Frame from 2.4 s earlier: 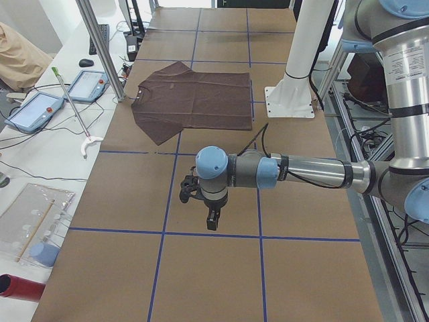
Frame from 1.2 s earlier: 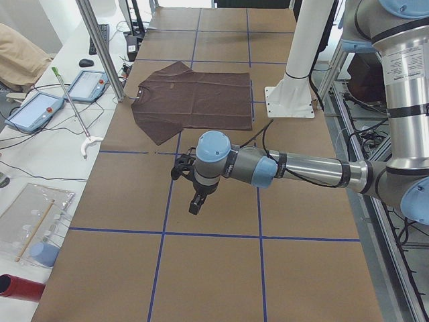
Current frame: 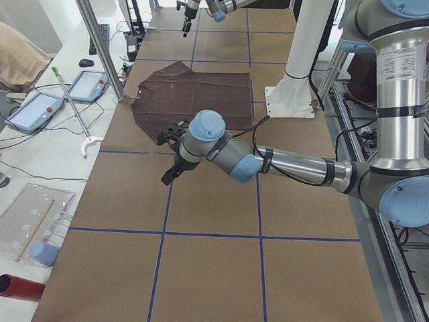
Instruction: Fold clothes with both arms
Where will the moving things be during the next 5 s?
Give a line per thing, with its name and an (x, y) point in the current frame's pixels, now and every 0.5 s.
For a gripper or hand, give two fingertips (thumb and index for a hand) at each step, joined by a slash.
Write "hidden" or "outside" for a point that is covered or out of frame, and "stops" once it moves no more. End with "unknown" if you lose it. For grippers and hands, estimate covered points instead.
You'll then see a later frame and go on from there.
hand on the left: outside outside outside outside outside outside (2, 13)/(1, 7) (2, 20)/(1, 14) (2, 30)/(0, 24) (2, 40)/(0, 35) (1, 46)/(0, 42)
hand on the right: outside outside outside outside outside outside (28, 21)/(31, 27) (32, 29)/(36, 34) (38, 42)/(43, 45) (44, 54)/(49, 56) (47, 56)/(53, 57)
robot's left gripper: (167, 182)/(185, 167) (167, 181)/(185, 166) (167, 181)/(184, 166) (167, 181)/(184, 166) (167, 182)/(185, 167) (167, 182)/(185, 167) (167, 182)/(185, 167) (167, 182)/(185, 167) (167, 182)/(185, 167) (165, 179)/(182, 164) (157, 159)/(174, 144)
robot's right gripper: (184, 36)/(183, 31) (179, 56)/(179, 51) (178, 61)/(179, 56) (178, 62)/(178, 57) (177, 63)/(178, 58) (177, 63)/(178, 60) (175, 62)/(175, 61) (172, 64)/(172, 64) (172, 73)/(172, 73) (171, 76)/(172, 73) (171, 56)/(172, 48)

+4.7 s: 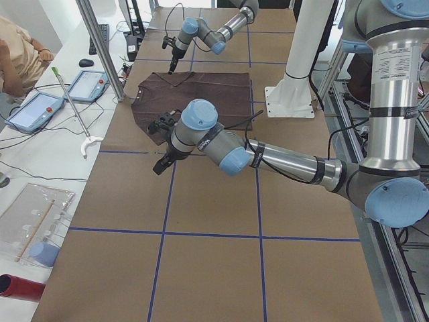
robot's left gripper: (159, 171)/(177, 156) (157, 152)/(172, 136) (156, 142)/(161, 126) (153, 142)/(155, 133) (154, 145)/(156, 137) (153, 147)/(155, 140) (155, 146)/(157, 138) (156, 145)/(157, 138) (157, 137)/(157, 137) (159, 122)/(159, 122) (165, 112)/(165, 112)
robot's right gripper: (170, 72)/(171, 66) (174, 42)/(174, 36) (184, 25)/(181, 19) (186, 22)/(184, 17) stops

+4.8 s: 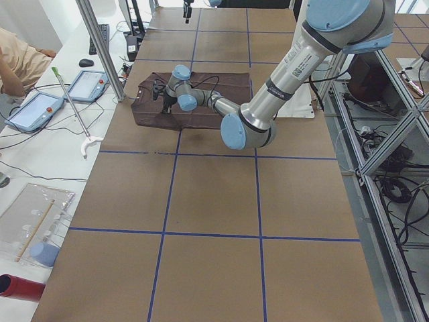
robot's left gripper: (163, 113)/(163, 113) (165, 111)/(165, 111) (165, 112)/(165, 109) (170, 110)/(171, 97) (197, 109)/(199, 95) (226, 111)/(225, 97) (242, 124)/(240, 112) (246, 129)/(244, 120) (247, 131)/(245, 122) (249, 130)/(247, 123) (249, 126)/(249, 125)
robot's right gripper: (187, 22)/(184, 17) (187, 22)/(184, 17) (186, 22)/(184, 17) (190, 29)/(189, 24) (209, 48)/(210, 43) (230, 61)/(232, 56) (238, 66)/(240, 61) stops

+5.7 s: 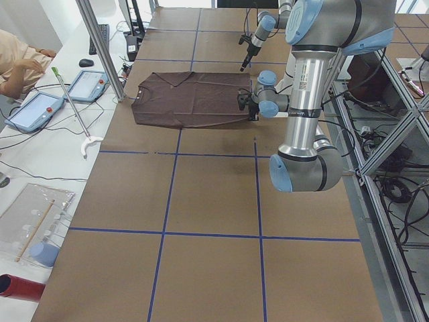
robot's left gripper: (249, 120)/(249, 120) (249, 119)/(249, 118) (250, 119)/(249, 118) (250, 118)/(250, 118) (250, 118)/(250, 117) (253, 109)/(253, 109) (266, 89)/(266, 89) (242, 87)/(242, 86) (204, 92)/(204, 92) (181, 108)/(181, 107) (169, 123)/(169, 122)
robot's right gripper: (241, 70)/(243, 67) (244, 72)/(245, 68) (245, 73)/(246, 69) (245, 74)/(246, 70) (245, 72)/(246, 72) (246, 66)/(246, 66) (255, 43)/(255, 43) (238, 39)/(238, 39) (206, 42)/(206, 42) (185, 53)/(186, 53) (174, 68)/(174, 68)

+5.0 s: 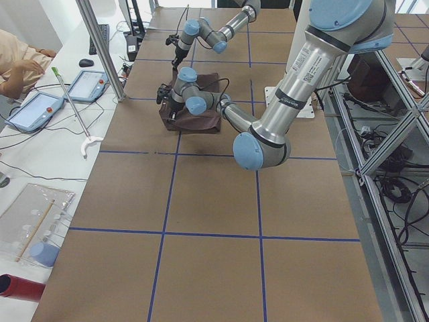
dark brown T-shirt: (191, 103) (190, 105) (190, 105) (190, 105) (190, 105) (190, 105) (188, 107) (185, 111) (181, 115) (170, 119) (162, 123)
hand on the left: (41, 66)/(44, 73) (41, 66)/(44, 73) (41, 66)/(44, 73) (41, 66)/(44, 73) (41, 66)/(44, 73) (41, 66)/(44, 73) (43, 65)/(46, 72) (47, 63)/(49, 69) (51, 61)/(53, 66) (52, 59)/(55, 65) (53, 61)/(58, 64)
robot's left gripper: (169, 122)/(169, 122) (166, 129)/(166, 129) (168, 130)/(171, 122) (189, 133)/(193, 120) (209, 134)/(210, 122) (214, 134)/(215, 125) (216, 129)/(216, 128) (207, 132)/(207, 132) (168, 143)/(168, 143) (137, 140)/(137, 139) (131, 145)/(134, 140)
robot's right gripper: (174, 68)/(174, 68) (174, 72)/(174, 72) (175, 71)/(178, 67) (179, 65)/(183, 58) (179, 64)/(183, 58) (179, 64)/(183, 58) (179, 65)/(183, 58) (180, 65)/(183, 58) (180, 65)/(183, 58) (180, 64)/(183, 58) (179, 70)/(183, 64)

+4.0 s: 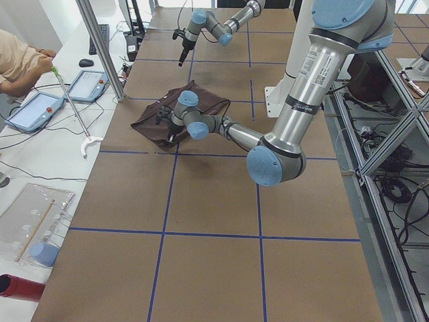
dark brown T-shirt: (181, 115) (169, 120) (162, 123) (162, 123) (162, 123) (162, 123) (162, 123) (162, 123) (163, 122) (164, 122) (167, 120)
robot's left gripper: (166, 143)/(166, 143) (136, 140)/(136, 139) (131, 145)/(135, 139) (137, 146)/(145, 133) stops
robot's right gripper: (180, 65)/(183, 58) (180, 64)/(183, 58) (179, 70)/(183, 64) (170, 84)/(175, 78) (172, 92)/(175, 88) (174, 94)/(176, 90) (175, 95)/(177, 91) (176, 96)/(178, 92) (177, 97)/(179, 94) (178, 95)/(178, 95) (185, 92)/(186, 92)

